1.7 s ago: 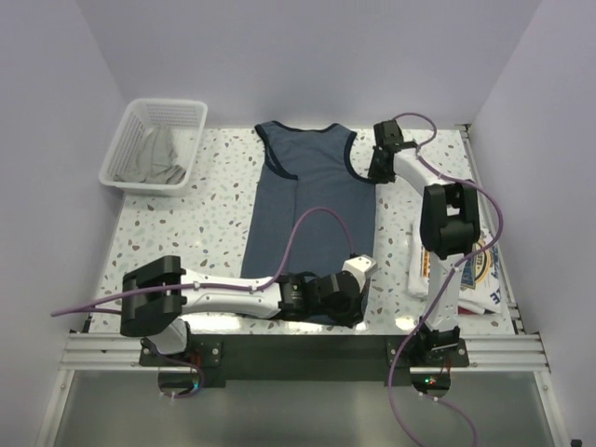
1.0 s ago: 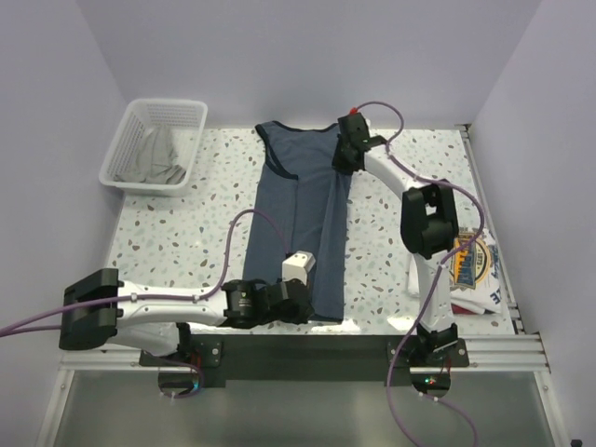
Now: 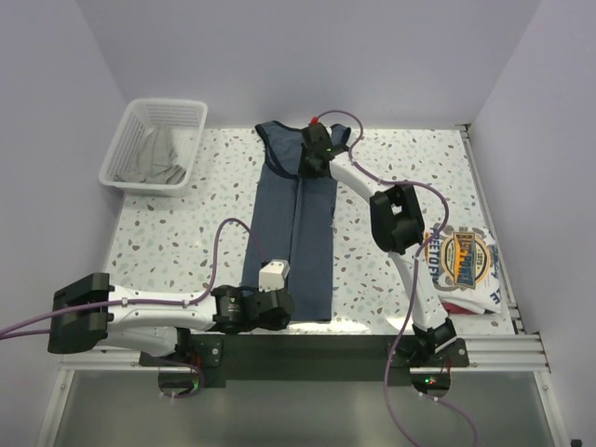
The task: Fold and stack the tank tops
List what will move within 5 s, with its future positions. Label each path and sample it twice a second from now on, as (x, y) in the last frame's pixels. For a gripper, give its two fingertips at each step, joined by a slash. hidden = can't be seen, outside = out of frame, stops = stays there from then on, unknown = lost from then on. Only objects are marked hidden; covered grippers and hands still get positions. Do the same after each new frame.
navy blue tank top: (295, 223) (295, 223) (295, 223) (295, 223) (295, 223) (295, 223) (295, 223) (295, 223) (295, 223) (296, 223) (300, 235)
robot's left gripper: (285, 317)/(285, 317) (282, 317)/(287, 318) (280, 294)/(292, 295) (237, 276)/(255, 272) (233, 302)/(251, 298) (233, 311)/(245, 307) (234, 312)/(244, 308) (235, 312)/(243, 309) (237, 312)/(244, 309) (246, 310)/(246, 310) (260, 333)/(260, 333)
robot's right gripper: (302, 174)/(303, 174) (300, 174)/(304, 175) (300, 170)/(309, 172) (322, 249)/(332, 249) (339, 299)/(349, 300) (331, 312)/(341, 313) (326, 319)/(336, 321) (325, 316)/(335, 318) (322, 316)/(331, 318) (331, 316)/(331, 316) (349, 329)/(349, 329)

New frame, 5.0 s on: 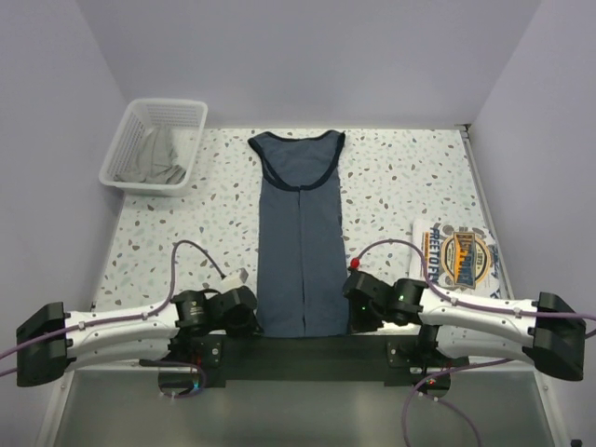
navy blue tank top: (301, 236) (301, 231) (301, 214) (301, 204) (301, 196) (300, 188) (300, 184) (300, 183) (300, 183) (302, 194) (303, 246)
robot's left gripper: (260, 333)/(260, 333) (264, 312)/(264, 312) (266, 268)/(266, 268) (274, 225)/(274, 225) (271, 195)/(271, 195) (269, 183)/(269, 183) (263, 179)/(276, 172) (278, 176)/(279, 175) (282, 192)/(284, 190) (275, 204)/(277, 202) (265, 257)/(268, 255)
robot's right gripper: (349, 330)/(349, 330) (340, 310)/(340, 310) (331, 265)/(332, 265) (333, 220)/(333, 220) (332, 196)/(332, 196) (336, 190)/(336, 190) (332, 176)/(345, 181) (319, 182)/(330, 185) (321, 186)/(330, 189) (324, 198)/(333, 200) (323, 258)/(333, 259)

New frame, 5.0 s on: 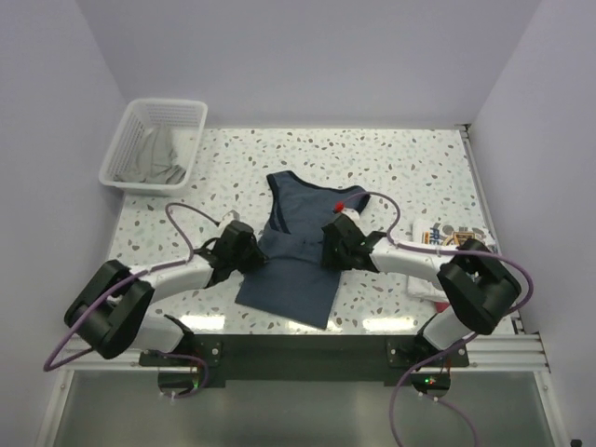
robot's left gripper: (264, 260)/(267, 259) (256, 226)/(264, 220) (253, 194)/(258, 191) (261, 184)/(265, 182) (268, 181)/(271, 179) (280, 182)/(283, 180) (284, 186)/(287, 185) (285, 184)/(289, 182) (288, 182)/(292, 180) stops
robot's right gripper: (323, 262)/(333, 263) (348, 219)/(360, 223) (358, 205)/(367, 208) (303, 185)/(305, 185) (290, 184)/(290, 184) (287, 181)/(288, 181) (295, 172)/(295, 173) (327, 161)/(329, 162) (365, 200)/(367, 201) (366, 206)/(368, 207) (363, 202)/(368, 204)

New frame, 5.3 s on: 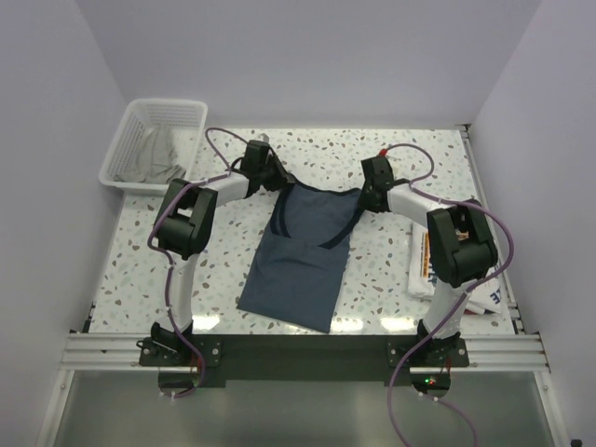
navy blue tank top: (304, 253) (304, 251) (304, 251) (304, 246) stops
robot's left gripper: (290, 183)/(293, 181) (290, 183)/(293, 182) (286, 182)/(289, 180) (281, 179)/(285, 177) (280, 169)/(288, 165) (279, 154)/(293, 148) (253, 221)/(270, 213) (238, 288)/(256, 282) (244, 301)/(259, 296) (255, 299)/(266, 296) (262, 302)/(263, 301)
robot's right gripper: (364, 205)/(367, 206) (363, 193)/(364, 193) (351, 193)/(351, 193) (344, 187)/(345, 187) (336, 179)/(347, 181) (337, 164)/(349, 167) (351, 220)/(364, 223) (351, 297)/(364, 299) (342, 307)/(354, 312) (339, 306)/(348, 310) (348, 308)/(348, 308)

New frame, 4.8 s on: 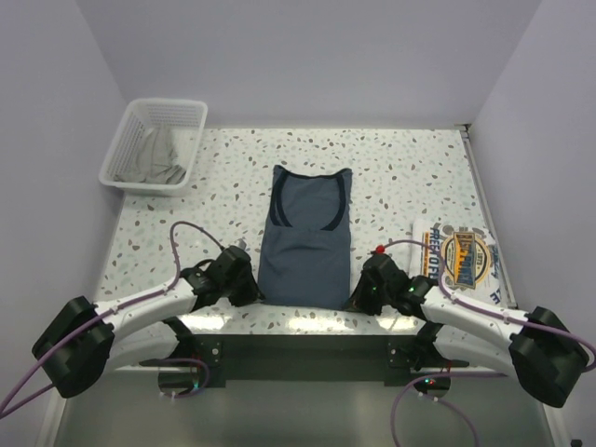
navy blue tank top: (306, 240) (306, 249) (307, 255) (306, 233) (308, 215) (312, 204) stops
robot's left gripper: (262, 299)/(263, 299) (261, 317)/(262, 317) (271, 298)/(272, 298) (267, 236)/(268, 236) (274, 186)/(275, 186) (277, 159)/(290, 151) (255, 167)/(267, 161) (246, 205)/(262, 199) (251, 206)/(266, 201) (277, 203)/(297, 208) (261, 173)/(283, 175)
robot's right gripper: (345, 308)/(345, 308) (344, 317)/(344, 317) (340, 302)/(340, 302) (350, 251)/(350, 251) (352, 204)/(352, 204) (355, 179)/(371, 186) (336, 213)/(353, 216) (338, 234)/(353, 238) (355, 232)/(358, 233) (361, 206)/(368, 208) (361, 197)/(372, 202)

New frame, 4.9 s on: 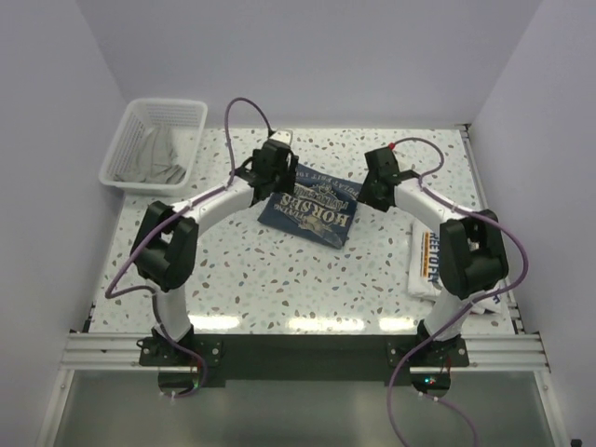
navy blue tank top: (312, 204) (313, 205) (315, 211) (313, 224) (313, 224) (313, 224) (313, 224) (332, 231) (366, 242) (397, 250) (419, 255)
robot's left gripper: (265, 178)/(288, 183) (257, 190)/(271, 190) (270, 235)/(278, 234) (295, 255)/(307, 256) (316, 222)/(340, 228) (331, 228)/(352, 239) (329, 230)/(342, 239) (347, 239)/(348, 239) (394, 241)/(395, 241) (430, 233)/(431, 233) (448, 233)/(449, 233)
robot's right gripper: (363, 201)/(374, 205) (355, 196)/(364, 199) (337, 184)/(346, 185) (295, 180)/(317, 174) (376, 118)/(404, 129) (392, 156)/(421, 167) (395, 167)/(424, 177) (400, 172)/(429, 182) (405, 181)/(433, 190) (406, 185)/(434, 194) (404, 189)/(429, 198)

